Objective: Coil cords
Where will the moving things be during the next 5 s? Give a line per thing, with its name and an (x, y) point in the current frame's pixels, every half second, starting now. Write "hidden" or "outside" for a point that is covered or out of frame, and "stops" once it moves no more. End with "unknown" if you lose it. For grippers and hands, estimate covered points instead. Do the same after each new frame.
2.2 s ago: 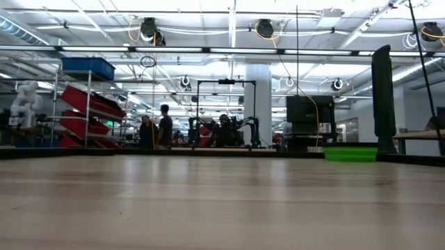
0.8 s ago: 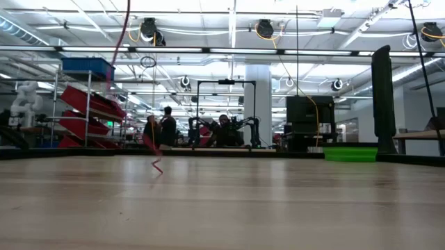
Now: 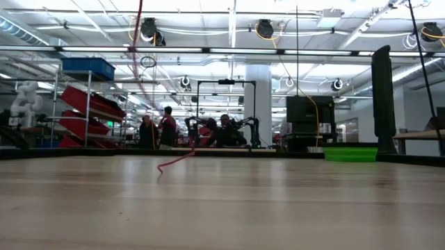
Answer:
red cord: (152, 103) (164, 100) (176, 98) (188, 96) (193, 95) (199, 94) (193, 94) (184, 94) (188, 94) (195, 94) (202, 91)

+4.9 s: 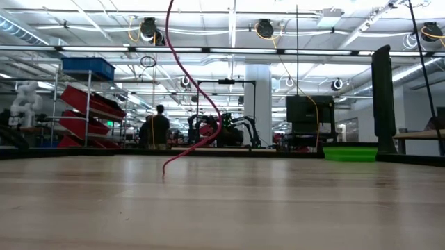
red cord: (201, 92) (204, 87) (195, 86) (204, 92) (221, 101) (200, 106) (148, 91) (128, 81) (99, 87) (205, 86) (135, 88)

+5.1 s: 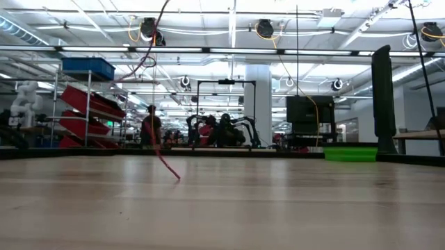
red cord: (122, 89) (122, 111) (190, 119) (245, 125) (247, 123) (250, 124) (251, 123) (247, 124) (228, 124) (207, 124) (238, 127)

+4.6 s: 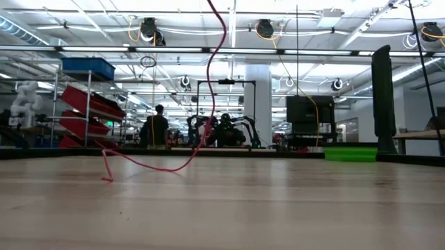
red cord: (208, 124) (245, 128) (256, 136) (242, 134) (229, 131) (223, 119) (224, 116) (234, 126) (193, 136) (170, 132) (187, 115)

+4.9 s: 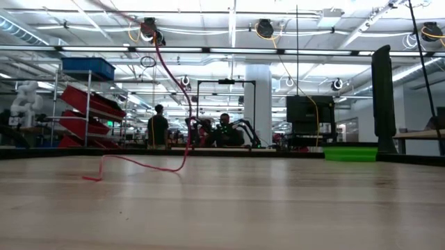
red cord: (190, 111) (177, 130) (163, 144) (213, 162) (273, 189) (177, 197) (174, 183) (174, 183) (160, 178) (147, 173) (139, 168)

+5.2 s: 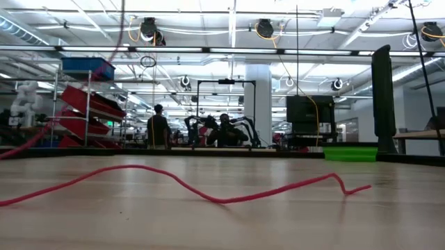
red cord: (139, 167) (177, 174) (179, 176) (169, 176) (151, 167) (144, 168) (167, 175) (177, 173) (170, 169) (179, 179) (188, 201)

